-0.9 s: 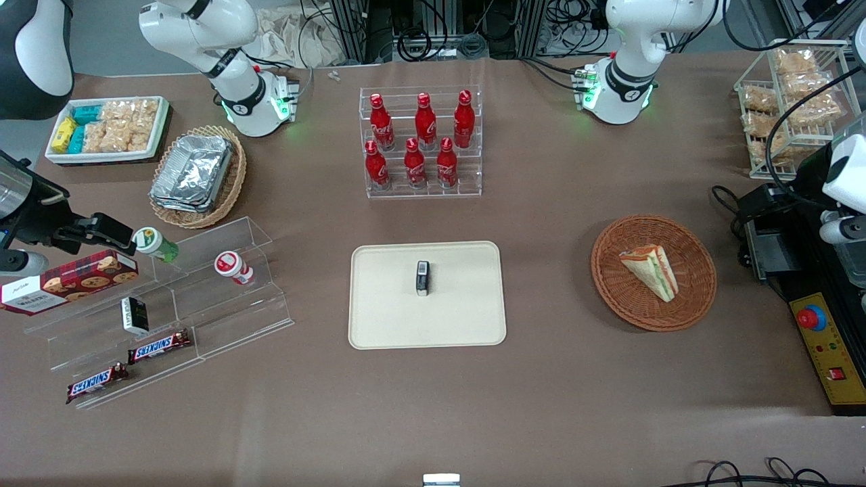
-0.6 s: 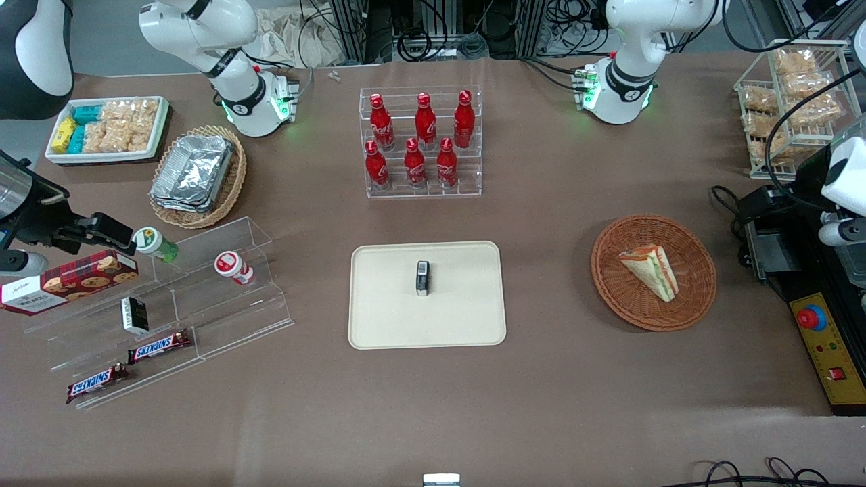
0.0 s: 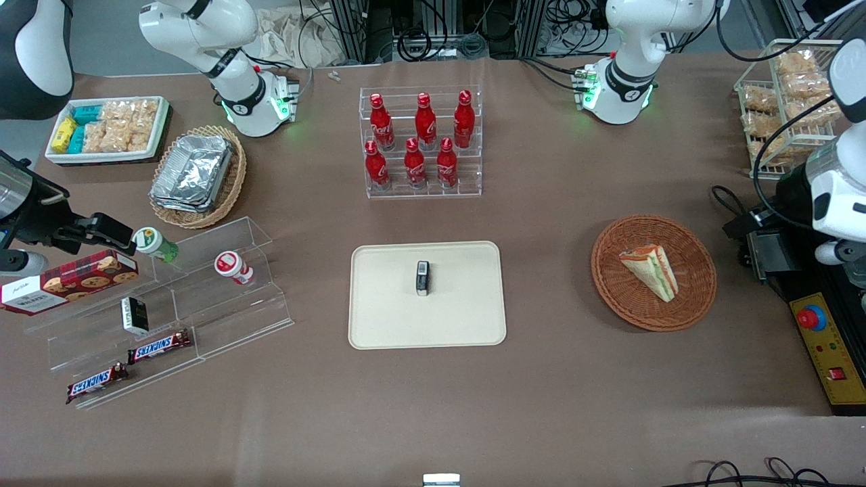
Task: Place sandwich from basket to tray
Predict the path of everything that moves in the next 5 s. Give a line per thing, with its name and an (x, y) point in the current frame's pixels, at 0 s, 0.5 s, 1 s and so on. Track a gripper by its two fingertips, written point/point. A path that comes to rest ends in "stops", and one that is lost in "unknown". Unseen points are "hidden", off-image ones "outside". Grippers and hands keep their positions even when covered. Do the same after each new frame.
triangular wrapped sandwich: (652, 269) (652, 269) (652, 269) (652, 269) (652, 269) (652, 269) (652, 269) (652, 269) (653, 268) (661, 264) (694, 231)
gripper: (729, 234)/(772, 211) (696, 249)/(723, 219) (677, 251)/(704, 224) (667, 271)/(694, 247) (642, 277)/(668, 253) (638, 273)/(664, 250) (655, 273)/(682, 250) (648, 273)/(673, 251) (644, 270)/(664, 253) (651, 265)/(658, 258) (688, 235)/(694, 231)

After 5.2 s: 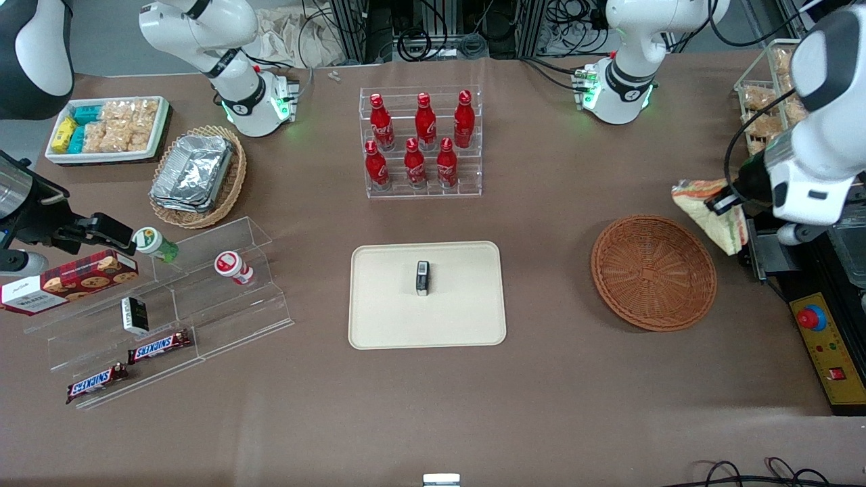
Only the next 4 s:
triangular wrapped sandwich: (713, 212) (643, 221) (565, 261) (508, 284) (490, 288) (486, 288) stops
gripper: (709, 209)/(716, 204) (641, 208)/(649, 207) (557, 256)/(564, 255) (497, 271)/(503, 271) (483, 276)/(489, 275) (471, 278)/(492, 277) (492, 285)/(531, 279) (636, 270)/(681, 255) (705, 213)/(753, 204)

